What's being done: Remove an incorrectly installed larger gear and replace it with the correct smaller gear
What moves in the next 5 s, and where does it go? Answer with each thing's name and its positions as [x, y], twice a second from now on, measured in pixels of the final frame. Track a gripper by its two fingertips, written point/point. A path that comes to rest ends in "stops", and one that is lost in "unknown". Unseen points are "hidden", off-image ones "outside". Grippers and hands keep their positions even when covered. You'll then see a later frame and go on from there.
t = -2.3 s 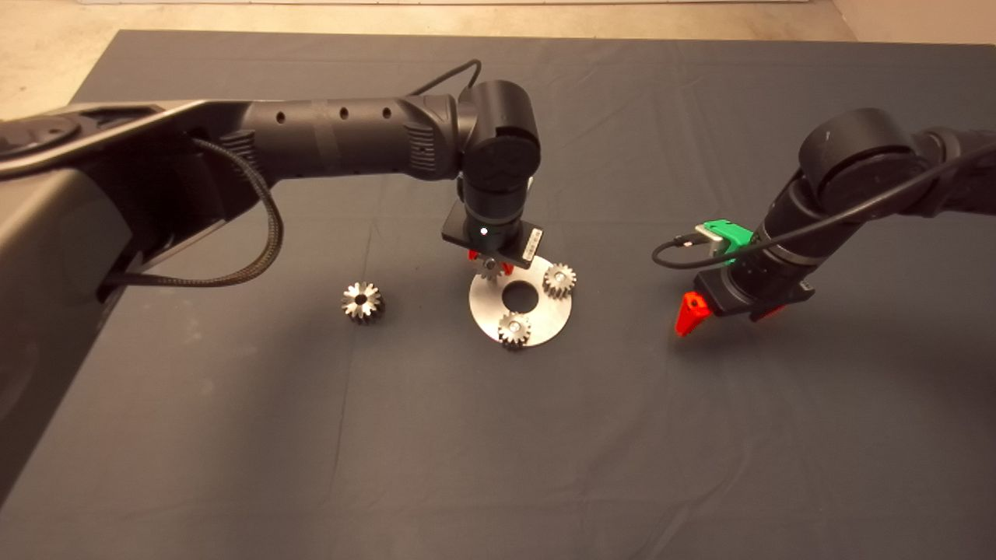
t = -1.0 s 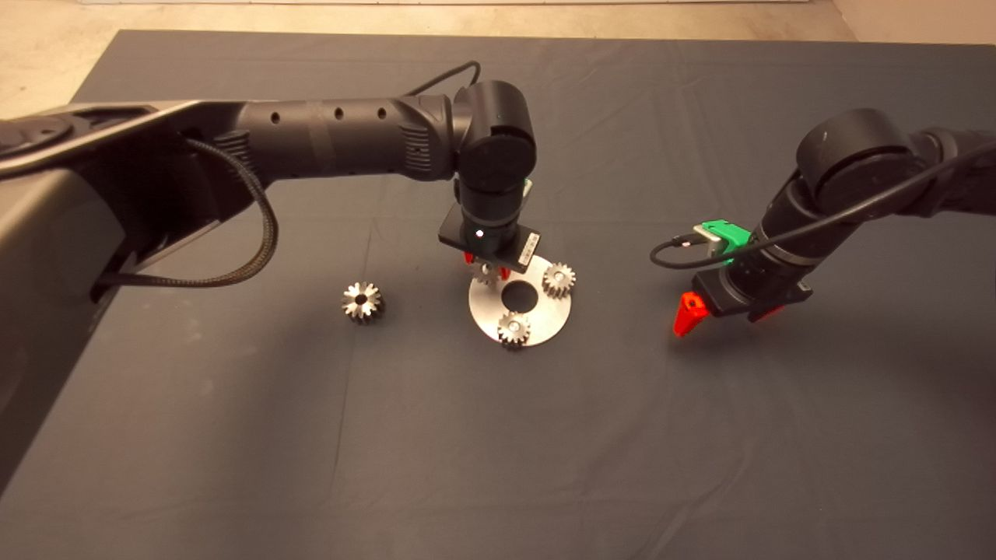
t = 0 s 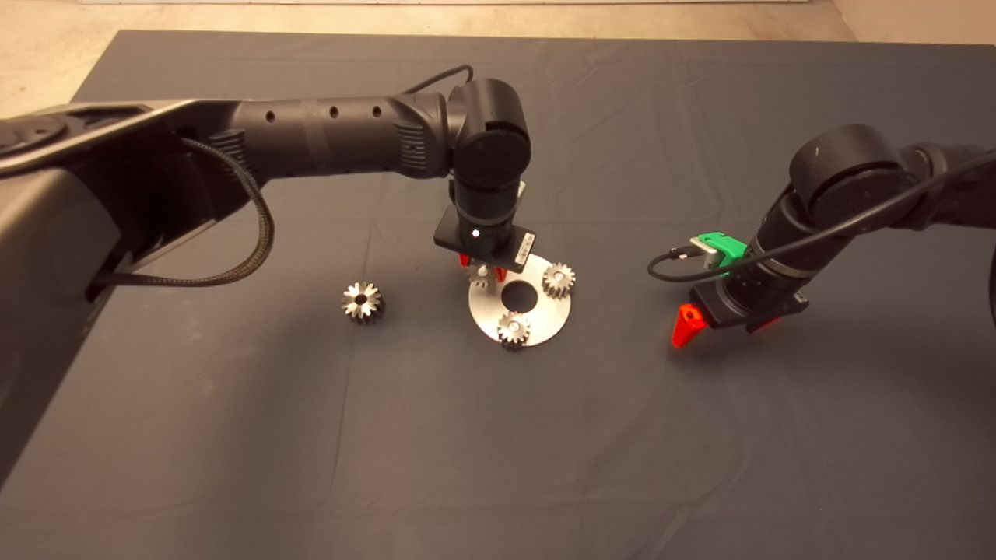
small silver gear: [481, 272] [478, 254] [476, 241] [478, 260] [475, 240] [472, 221] [492, 241] [515, 244] [506, 254] [496, 259] [494, 257]
robot's left gripper: [478, 269]/[497, 275] [474, 258]/[494, 263] [473, 239]/[494, 243] [476, 257]/[495, 262] [458, 249]/[477, 253] [465, 219]/[485, 223] [484, 239]/[505, 243] [516, 245]/[536, 248] [507, 243]/[527, 247] [493, 258]/[513, 262] [494, 259]/[514, 263]
robot's right gripper: [684, 346]/[749, 334] [681, 349]/[746, 337] [681, 348]/[746, 336] [680, 348]/[745, 337] [674, 380]/[739, 368] [675, 380]/[741, 371] [700, 368]/[770, 365] [709, 371]/[781, 365] [711, 364]/[784, 358] [728, 345]/[804, 341] [734, 350]/[811, 345]

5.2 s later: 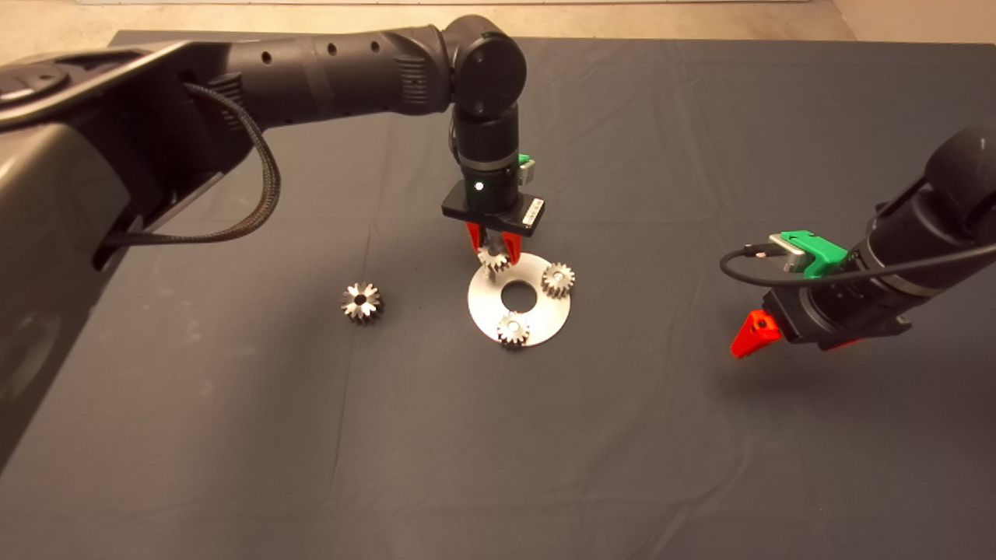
robot's left gripper: [491, 254]/[511, 259] [491, 268]/[510, 272] [486, 265]/[505, 268] [485, 264]/[504, 268] [481, 259]/[500, 263] [480, 255]/[499, 258] [481, 255]/[502, 259] [478, 255]/[505, 261] [465, 256]/[502, 266] [453, 182]/[497, 194] [402, 223]/[456, 237]
robot's right gripper: [743, 357]/[820, 352] [744, 360]/[821, 354] [743, 361]/[821, 355] [739, 365]/[816, 359] [736, 372]/[812, 364] [736, 371]/[812, 364] [736, 371]/[811, 364] [736, 364]/[812, 358] [736, 364]/[812, 358] [747, 332]/[825, 328] [778, 280]/[862, 272]

